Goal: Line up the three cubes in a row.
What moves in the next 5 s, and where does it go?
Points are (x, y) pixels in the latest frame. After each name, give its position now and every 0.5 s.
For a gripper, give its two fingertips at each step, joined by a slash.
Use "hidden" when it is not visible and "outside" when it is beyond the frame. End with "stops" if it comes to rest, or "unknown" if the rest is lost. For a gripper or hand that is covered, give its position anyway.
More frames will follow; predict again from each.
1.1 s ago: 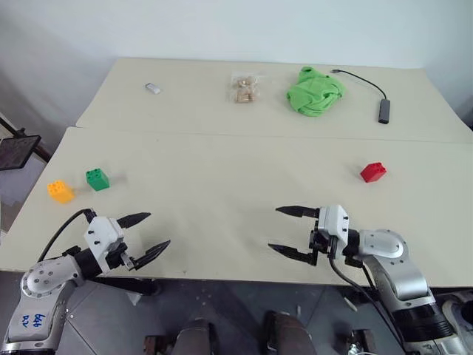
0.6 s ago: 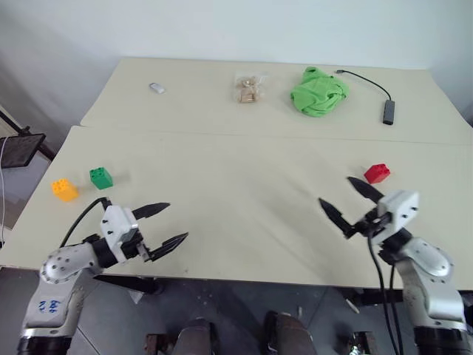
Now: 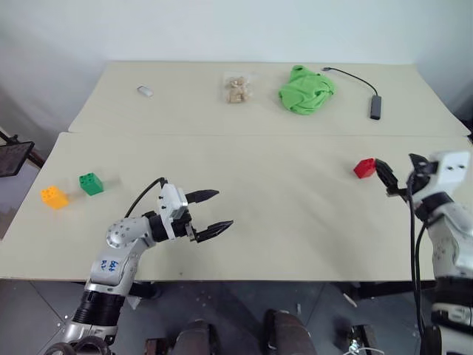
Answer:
red block: (365, 168) (335, 181) (293, 194) (259, 205) (262, 205) stops
green block: (91, 184) (93, 183) (92, 183) (89, 184) (94, 182) (98, 180) (103, 177) (137, 177) (211, 208) (220, 204) (220, 202)
yellow block: (54, 197) (56, 196) (55, 197) (52, 198) (57, 195) hidden hidden (60, 192) stops
left gripper: (220, 192)/(234, 221) (205, 200)/(221, 228) (189, 209)/(206, 237) (160, 215)/(181, 238) (74, 236)/(109, 236) (56, 221)/(93, 212) (85, 178)/(115, 172) (129, 179)/(144, 179) (208, 200)/(212, 216) (219, 195)/(222, 212) (196, 193)/(206, 215)
right gripper: (410, 154)/(375, 159) (353, 165)/(330, 173) (299, 182)/(288, 195) (257, 193)/(255, 213) (276, 192)/(273, 224) (288, 198)/(283, 233) (287, 201)/(281, 237) (293, 207)/(284, 240) (307, 213)/(297, 246) (310, 219)/(298, 253) (299, 218)/(290, 254)

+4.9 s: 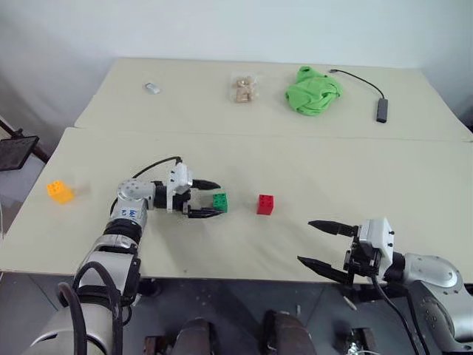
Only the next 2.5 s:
yellow block: (60, 192) (64, 190) (67, 188) (91, 190) (133, 193) (175, 195)
left gripper: (221, 187)/(225, 212) (98, 214)/(132, 227) (40, 229)/(76, 216) (65, 209)/(93, 200) (119, 199)/(135, 201) (173, 188)/(177, 203)
right gripper: (307, 223)/(297, 257) (267, 200)/(262, 240) (263, 194)/(258, 232) (270, 193)/(263, 231) (281, 196)/(272, 232) (293, 199)/(282, 233)

